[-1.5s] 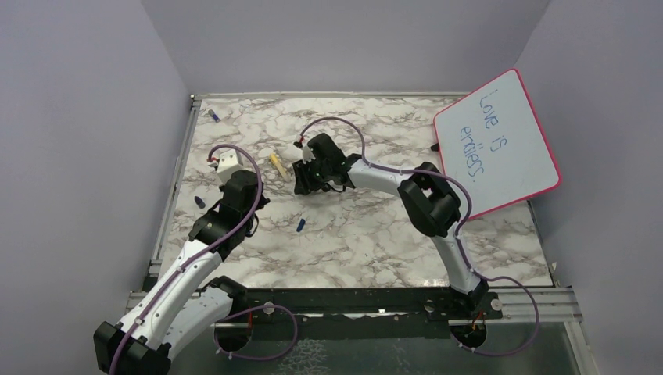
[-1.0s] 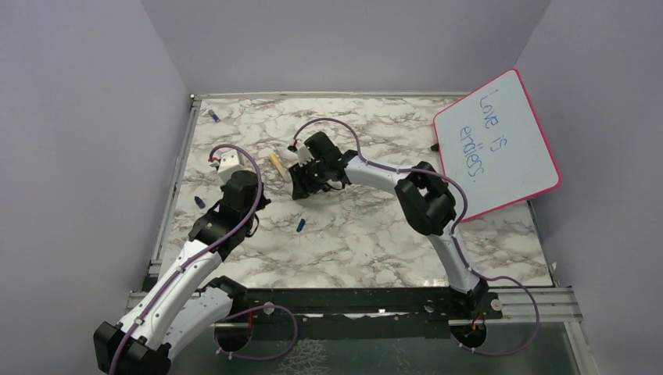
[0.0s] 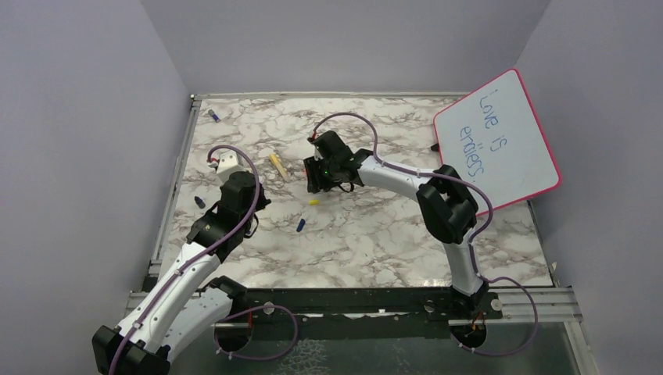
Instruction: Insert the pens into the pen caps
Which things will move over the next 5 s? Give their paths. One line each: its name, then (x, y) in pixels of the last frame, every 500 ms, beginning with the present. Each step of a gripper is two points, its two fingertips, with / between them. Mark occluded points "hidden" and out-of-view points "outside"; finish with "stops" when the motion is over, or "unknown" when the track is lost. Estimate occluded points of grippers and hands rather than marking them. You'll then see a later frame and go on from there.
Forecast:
yellow pen cap: (314, 202) (316, 205) (318, 208) hidden hidden hidden hidden (333, 165) (330, 174) stops
robot's left gripper: (260, 188)/(261, 188) (260, 188)/(261, 188) (261, 188)/(261, 188) (262, 190)/(262, 189) (263, 191)/(263, 191) (283, 194)/(283, 194) (322, 199)/(322, 199) (333, 203)/(333, 203) stops
robot's right gripper: (308, 191)/(320, 186) (309, 197)/(323, 192) (313, 203)/(329, 196) (319, 205)/(323, 203) (321, 205)/(323, 204) (330, 198)/(332, 197) (336, 162)/(338, 162) (332, 160)/(334, 160) (329, 166)/(331, 166) stops

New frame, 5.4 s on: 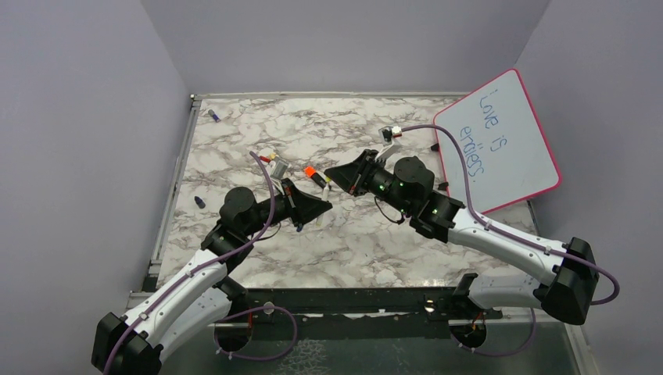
robot's right gripper: (327, 170)/(329, 170) (324, 173)/(326, 173) (326, 181)/(330, 179) (323, 177)/(336, 174) (324, 173)/(332, 171) (326, 172)/(328, 172) (326, 173)/(327, 173) (328, 168)/(329, 168) (330, 170)/(330, 169) (331, 168)/(332, 167) (329, 174)/(345, 174)

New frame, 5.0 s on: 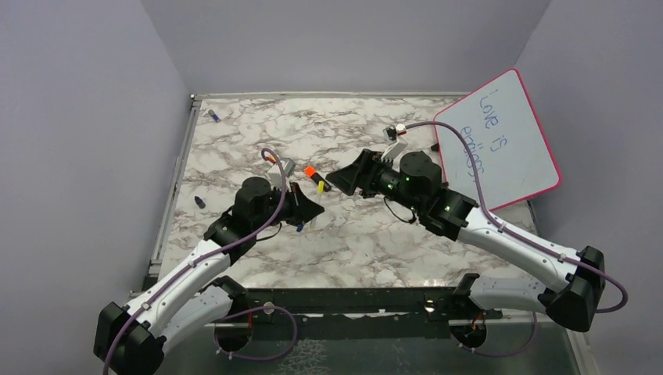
yellow pen cap: (321, 187) hidden hidden hidden hidden (304, 177) stops
white pen with yellow tip: (316, 204) hidden hidden hidden hidden (307, 192) (307, 192) (307, 192) (307, 192) hidden hidden
white pen with blue tip: hidden hidden (252, 216) (252, 216) (252, 216) (252, 216) (256, 215) (266, 212) (294, 202) (328, 200) (335, 202)
robot's left gripper: (323, 208)/(323, 208) (299, 202)/(300, 202) (300, 189)/(302, 188) (285, 193)/(301, 189) (244, 218)/(266, 206) (243, 218)/(257, 211) (253, 213)/(263, 209) (261, 211)/(261, 211) (298, 197)/(298, 197) (335, 195)/(335, 195) (338, 197)/(338, 197)
robot's right gripper: (329, 174)/(345, 174) (348, 180)/(367, 181) (353, 187)/(371, 188) (353, 189)/(371, 190) (352, 192)/(370, 193) (351, 193)/(369, 194) (350, 194)/(368, 195) (350, 194)/(368, 195) (348, 193)/(366, 194) (342, 184)/(357, 183) (338, 181)/(346, 181)

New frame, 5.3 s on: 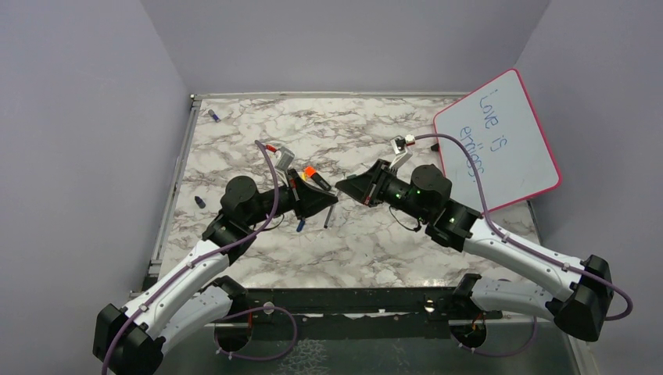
blue pen cap: (300, 225) (300, 225) (300, 225) (300, 225) (300, 225) hidden hidden hidden hidden hidden (351, 172)
white pen with blue tip: (335, 203) (332, 207) (329, 208) (286, 188) (256, 183) (240, 189) (237, 191) (237, 191) (244, 191) (266, 189) (307, 182)
robot's left gripper: (338, 198)/(338, 198) (338, 202)/(342, 207) (340, 209)/(340, 209) (300, 186)/(300, 186) (262, 183)/(262, 183) (246, 190)/(246, 190) (245, 191)/(245, 191) (246, 191)/(246, 191) (247, 191)/(247, 191) (272, 193)/(272, 193) (317, 183)/(317, 183)
robot's right gripper: (337, 184)/(338, 184) (335, 187)/(336, 187) (334, 188)/(335, 188) (333, 190)/(346, 188) (312, 204)/(329, 201) (291, 227)/(311, 221) (295, 226)/(309, 221) (300, 225)/(305, 222) (303, 225)/(306, 223) (317, 208)/(321, 207) (351, 169)/(354, 168)

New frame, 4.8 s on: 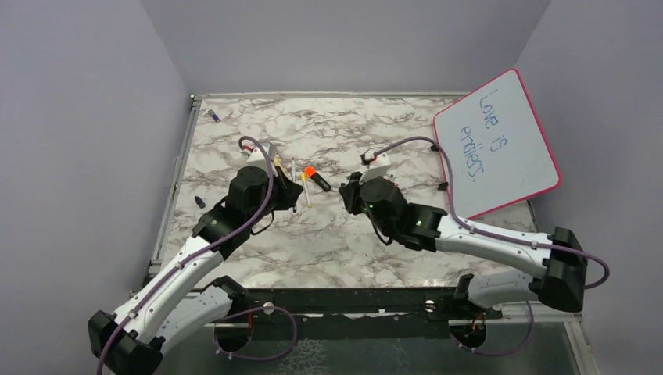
blue pen cap: (343, 186) (356, 161) (355, 158) (350, 161) (351, 162) (348, 168) (345, 175) (342, 178) stops
white pen with blue tip: (294, 187) (323, 185) (336, 199) (336, 204) stops
robot's left gripper: (301, 187)/(301, 187) (337, 187)/(337, 187) (346, 204)/(346, 204) (346, 209)/(346, 209) (345, 209)/(345, 209) (345, 208)/(345, 208) (344, 206)/(344, 206) (343, 205)/(343, 205) (345, 206)/(345, 206) (345, 208)/(345, 208) (344, 203)/(344, 203)
robot's right gripper: (342, 187)/(345, 186) (354, 162)/(357, 162) (352, 157)/(354, 157) (349, 159)/(351, 159) (350, 160)/(352, 160) (348, 163)/(350, 162) (345, 172)/(346, 172) (340, 187)/(348, 184) (343, 167)/(359, 168) (344, 174)/(346, 174) (341, 173)/(343, 174)

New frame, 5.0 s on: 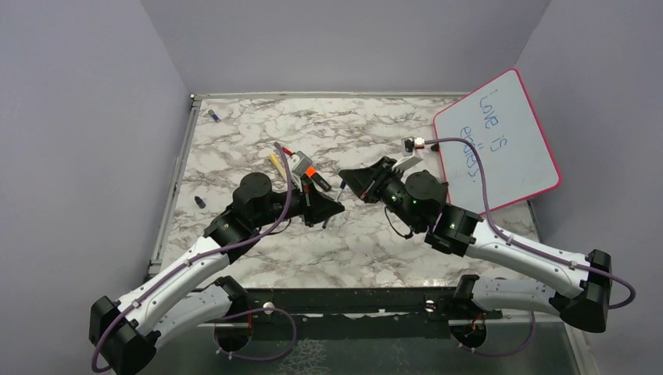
blue pen cap: (343, 183) (347, 175) (348, 186) (323, 198) hidden hidden hidden hidden hidden hidden hidden
white pen with blue tip: (333, 206) (337, 196) (339, 206) (311, 219) (284, 214) stops
robot's left gripper: (343, 204)/(343, 204) (346, 192)/(346, 192) (347, 207)/(347, 207) (314, 223)/(314, 223) (285, 218)/(285, 218) (280, 213)/(283, 212) (275, 207)/(288, 203) (267, 195)/(293, 188) (275, 193)/(301, 188) (279, 191)/(305, 187) (281, 192)/(307, 188)
robot's right gripper: (341, 174)/(343, 174) (344, 165)/(345, 165) (347, 177)/(349, 177) (339, 196)/(359, 198) (342, 202)/(363, 204) (342, 207)/(363, 207) (338, 200)/(361, 196) (366, 176)/(388, 178) (376, 184)/(398, 187) (379, 182)/(401, 184) (380, 179)/(396, 178)

